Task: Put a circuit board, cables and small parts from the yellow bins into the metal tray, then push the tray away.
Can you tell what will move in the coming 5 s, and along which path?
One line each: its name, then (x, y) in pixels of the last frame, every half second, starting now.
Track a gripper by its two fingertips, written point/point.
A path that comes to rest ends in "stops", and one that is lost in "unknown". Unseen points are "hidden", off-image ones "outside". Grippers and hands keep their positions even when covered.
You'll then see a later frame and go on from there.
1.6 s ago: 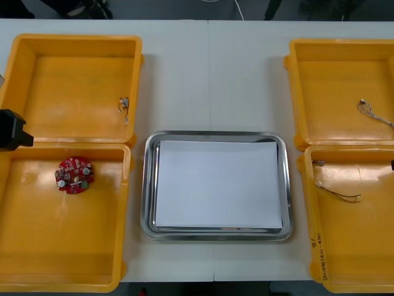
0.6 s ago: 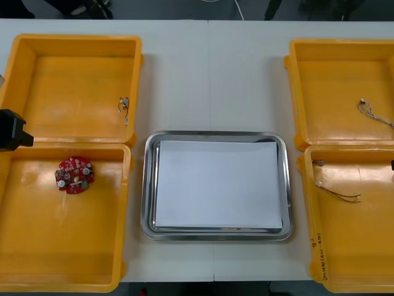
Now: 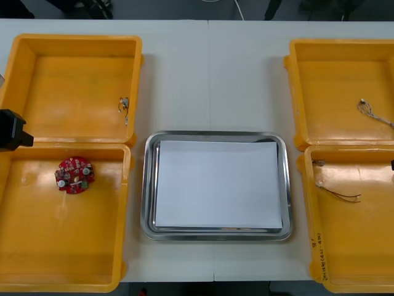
robot's left gripper: (34, 143)/(10, 144) (34, 143)/(10, 144) (34, 143)/(10, 144) (34, 143)/(10, 144) (34, 143)/(10, 144) (34, 147)/(10, 148) (34, 150)/(10, 151) (39, 159)/(16, 161) (50, 173)/(28, 174) (64, 175)/(44, 179) (67, 181)/(46, 184)
robot's right gripper: (388, 168)/outside (388, 168)/outside (388, 168)/outside (388, 168)/outside (388, 168)/outside outside outside (386, 170)/outside (365, 178)/(386, 181) (348, 186)/(367, 189) (342, 191)/(360, 190)

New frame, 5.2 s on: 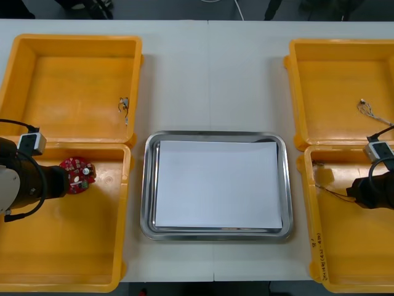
round red circuit board: (75, 175) (75, 175) (74, 175) (74, 176) (75, 178) (75, 191) (72, 206) (67, 212) (64, 216) stops
red, black and yellow cable: (329, 184) (329, 185) (330, 185) (330, 184) (333, 184) (339, 185) (349, 191) (360, 203) (363, 207) stops
robot's left gripper: (69, 183)/(49, 185) (74, 181)/(53, 184) (75, 183)/(55, 185) (70, 184)/(64, 185) (70, 184)/(64, 184) (71, 201)/(65, 202) (64, 217)/(58, 217) (60, 222)/(53, 223) (59, 225)/(52, 225) (62, 226)/(48, 227) (63, 220)/(41, 222)
robot's right gripper: (343, 192)/(362, 190) (337, 203)/(354, 200) (342, 201)/(347, 200) (344, 197)/(344, 197) (352, 199)/(353, 198) (364, 196)/(365, 196) (384, 210)/(384, 210) outside outside (385, 231)/outside (393, 219)/outside

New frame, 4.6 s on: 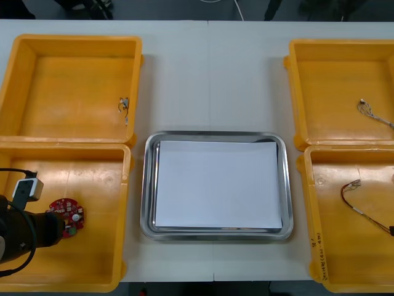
round red circuit board: (65, 218) (65, 218) (65, 218) (65, 218) (65, 218) (65, 218) (65, 218) (66, 218) (65, 221) (54, 210) (57, 182)
robot's left gripper: (65, 225)/(45, 227) (60, 218)/(38, 220) (43, 215)/(19, 217) (59, 215)/(35, 218) (79, 209)/(58, 212) (84, 222)/(63, 225) (89, 225)/(69, 228) (85, 226)/(75, 227) (82, 227)/(79, 227) (66, 227)/(62, 228) (67, 199)/(63, 199)
robot's right gripper: (385, 231)/outside outside (391, 186)/outside (378, 188)/(390, 173) (359, 208)/(368, 193) (348, 210)/(356, 194) (348, 209)/(356, 194) (345, 211)/(353, 195) (349, 217)/(357, 201) stops

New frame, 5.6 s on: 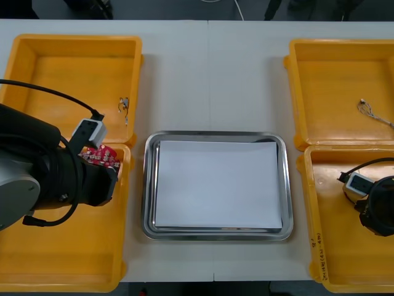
round red circuit board: (98, 166) (133, 170) (159, 182) (176, 196) (181, 203) stops
red, black and yellow cable: (364, 205) (365, 199) (388, 186) (392, 167) (385, 160) (363, 165) (347, 163) (330, 164) (313, 167) (290, 177) (265, 188)
robot's left gripper: (107, 185)/(103, 184) (139, 189)/(136, 187) (165, 197)/(162, 195) (181, 214)/(179, 212) (186, 221)/(183, 219) (185, 222)/(180, 219) (191, 226)/(175, 215) (180, 207)/(161, 198) (159, 161)/(137, 156) (118, 129)/(95, 128) (80, 109)/(57, 114)
robot's right gripper: (352, 208)/(352, 207) (359, 200)/(359, 199) (388, 192)/(388, 191) outside (378, 162)/(379, 161) (348, 157)/(349, 156) (325, 154)/(326, 153) (322, 157)/(323, 156) (304, 161)/(305, 160) (258, 170)/(258, 169) (244, 186)/(244, 185)

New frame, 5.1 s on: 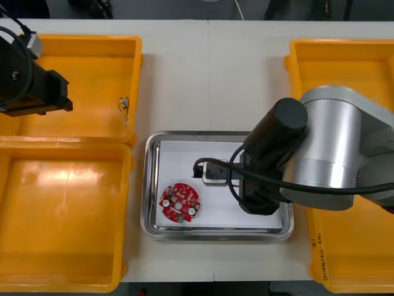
red, black and yellow cable: (260, 190) (246, 201) (241, 205) stops
robot's left gripper: (74, 109)/(51, 112) (63, 109)/(40, 111) (63, 108)/(40, 110) (82, 107)/(60, 108) (104, 100)/(83, 101) (112, 98)/(92, 99) (120, 93)/(100, 94) (124, 94)/(105, 95) (127, 95)/(109, 96) (125, 97)/(114, 98) (120, 98)/(120, 98)
robot's right gripper: (243, 189)/(243, 188) (238, 202)/(238, 201) (231, 209)/(231, 208) (231, 210)/(231, 209) (233, 214)/(233, 205) (230, 217)/(230, 196) (231, 201)/(234, 179) (254, 179)/(262, 157) (274, 129)/(290, 113) (329, 103)/(348, 96) (355, 109)/(376, 105)

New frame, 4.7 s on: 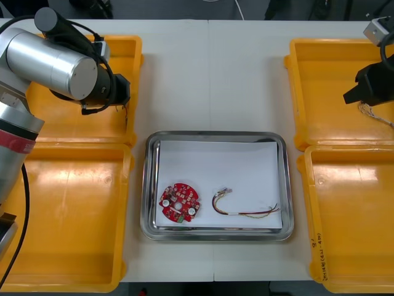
small silver part with wires: (125, 114) (125, 115) (116, 113) (100, 109) (76, 106) (71, 107) stops
small silver part with wires: (122, 104) (122, 104) (119, 107) (108, 107) (86, 105) (81, 104) stops
robot's left gripper: (120, 98)/(120, 98) (120, 98)/(120, 98) (106, 95)/(106, 95) (89, 94)/(88, 94) (65, 88)/(65, 88) (60, 97)/(60, 97) (70, 96)/(50, 96) (66, 93)/(46, 93) (56, 94)/(36, 93) (63, 109)/(44, 106) (76, 116)/(59, 111)
robot's right gripper: (343, 102)/(363, 97) (357, 111)/(377, 108) (357, 107)/(375, 104) (359, 108)/(376, 101) (361, 102)/(379, 96) (363, 96)/(381, 90) (365, 92)/(382, 85) (357, 97)/(374, 91) (354, 95)/(371, 90) (351, 106)/(367, 101) (354, 106)/(364, 104)

